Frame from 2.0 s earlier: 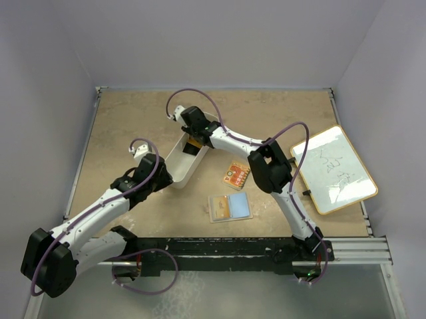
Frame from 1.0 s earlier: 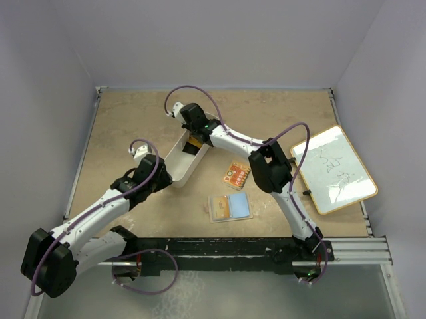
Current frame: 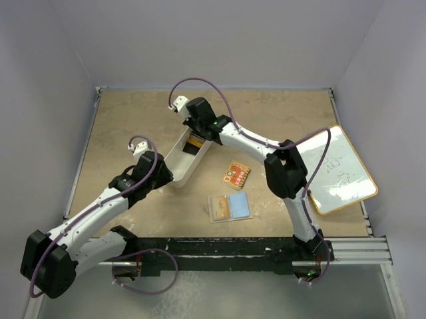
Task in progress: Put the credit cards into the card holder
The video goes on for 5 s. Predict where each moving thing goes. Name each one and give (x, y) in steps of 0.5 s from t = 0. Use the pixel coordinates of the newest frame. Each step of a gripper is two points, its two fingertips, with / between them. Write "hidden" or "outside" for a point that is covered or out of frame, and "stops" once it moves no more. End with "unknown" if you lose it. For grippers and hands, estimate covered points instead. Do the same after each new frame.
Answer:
black credit card: hidden hidden (207, 157) (210, 169) (207, 169) (208, 172) (209, 175) (206, 177) (209, 181) (216, 188) (218, 197)
robot's left gripper: (163, 177)/(171, 173) (168, 174)/(180, 168) (186, 167)/(195, 160) (197, 169)/(202, 163) (199, 167)/(200, 164) (198, 169)/(200, 163) (199, 171)/(200, 165) (202, 171)/(202, 170) (203, 175)/(203, 175) (213, 185)/(213, 184) (214, 192)/(215, 191)
robot's right gripper: (201, 122)/(201, 122) (198, 126)/(198, 126) (208, 150)/(208, 150) (216, 164)/(216, 164) (209, 164)/(209, 164) (214, 167)/(214, 167) (217, 171)/(217, 171) (212, 172)/(212, 172) (215, 177)/(216, 178) (228, 188)/(235, 189) (239, 197)/(248, 196)

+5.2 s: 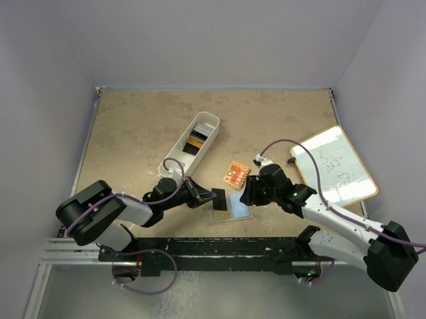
black credit card: (219, 199) (224, 202) (225, 204) (225, 207) (224, 207) (225, 207) (225, 206) (225, 206) (226, 206) (230, 206) (230, 207)
robot's left gripper: (216, 195)/(216, 195) (222, 197)/(222, 196) (225, 197)/(226, 197) (221, 203)/(221, 202) (221, 203)/(222, 202) (221, 202)/(222, 201) (220, 201)/(222, 200) (217, 199)/(223, 197) (219, 199)/(224, 198) (224, 201)/(230, 200) (224, 201)/(232, 200)
robot's right gripper: (241, 199)/(249, 198) (245, 203)/(249, 202) (247, 204)/(249, 204) (247, 205)/(248, 205) (247, 205)/(248, 205) (246, 205)/(247, 205) (246, 206)/(246, 206) (245, 206)/(246, 206) (245, 207)/(245, 207) (244, 207)/(244, 207) (246, 202)/(249, 202)

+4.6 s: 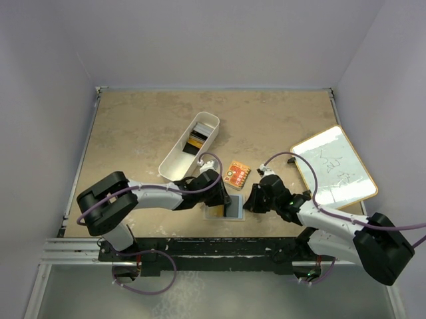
robot's left gripper: (225, 201)/(230, 200) (224, 200)/(231, 199) (206, 198)/(215, 197) (198, 201)/(206, 200) (201, 204)/(205, 204) (205, 205)/(208, 205) (206, 205)/(208, 204) (207, 205)/(209, 204) (206, 205)/(208, 204) (204, 201)/(209, 200) (204, 201)/(210, 200)
robot's right gripper: (244, 206)/(244, 206) (245, 199)/(249, 199) (238, 200)/(245, 201) (234, 201)/(241, 202) (233, 203)/(241, 203) (231, 202)/(239, 203) (228, 202)/(236, 203) (225, 199)/(231, 200) (228, 202)/(233, 202) (239, 198)/(245, 198) (227, 196)/(233, 196)

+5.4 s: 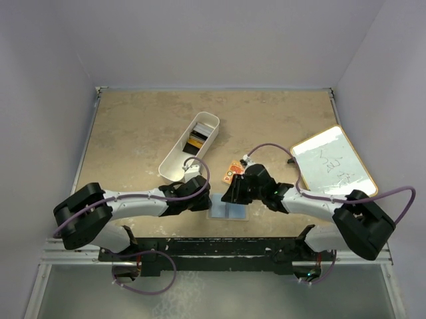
robot's left gripper: (205, 203)/(211, 203) (208, 203)/(212, 203) (208, 203)/(212, 203) (208, 203)/(212, 203) (208, 203)/(213, 203) (192, 185)/(204, 181) (155, 171)/(173, 166) (139, 172)/(160, 164) (135, 173)/(157, 165) stops
robot's right gripper: (222, 199)/(226, 200) (220, 201)/(223, 201) (222, 199)/(227, 199) (222, 202)/(226, 203) (224, 202)/(226, 203) (221, 181)/(230, 178) (203, 140)/(215, 132) (194, 133)/(204, 123) (200, 133)/(206, 124) (204, 124)/(207, 120) (205, 126)/(209, 121)

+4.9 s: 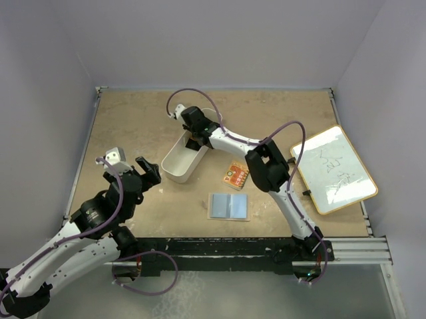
gold credit card: hidden hidden hidden hidden hidden hidden hidden (208, 126) (215, 128) (224, 163) (231, 195)
robot's left gripper: (136, 173)/(156, 165) (150, 176)/(165, 169) (157, 172)/(171, 166) (158, 173)/(172, 167) (159, 176)/(173, 169) (160, 178)/(173, 171) (161, 178)/(174, 172) (161, 179)/(175, 173) (170, 170)/(183, 165) (191, 179)/(195, 178) (204, 194)/(211, 194)
robot's right gripper: (204, 126)/(208, 121) (204, 125)/(209, 120) (204, 125)/(208, 121) (203, 124)/(205, 123) (203, 127)/(205, 126) (203, 127)/(204, 127) (203, 128)/(203, 128) (205, 124)/(205, 124) (215, 118)/(215, 118) (228, 159)/(228, 159) (232, 189)/(232, 189)

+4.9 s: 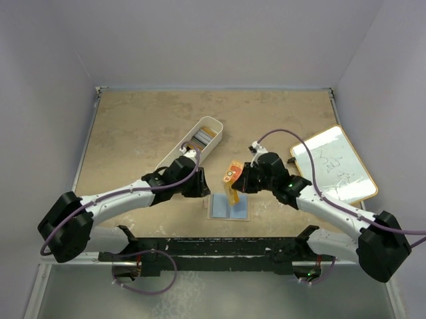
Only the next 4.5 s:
gold credit card: (231, 193) (230, 205) (230, 209) (232, 207) (232, 211) (232, 210) stops
robot's left gripper: (203, 192)/(210, 192) (202, 201)/(209, 201) (205, 205)/(208, 206) (204, 203)/(205, 203) stops
robot's right gripper: (232, 186)/(232, 186) (232, 199)/(232, 199) stops

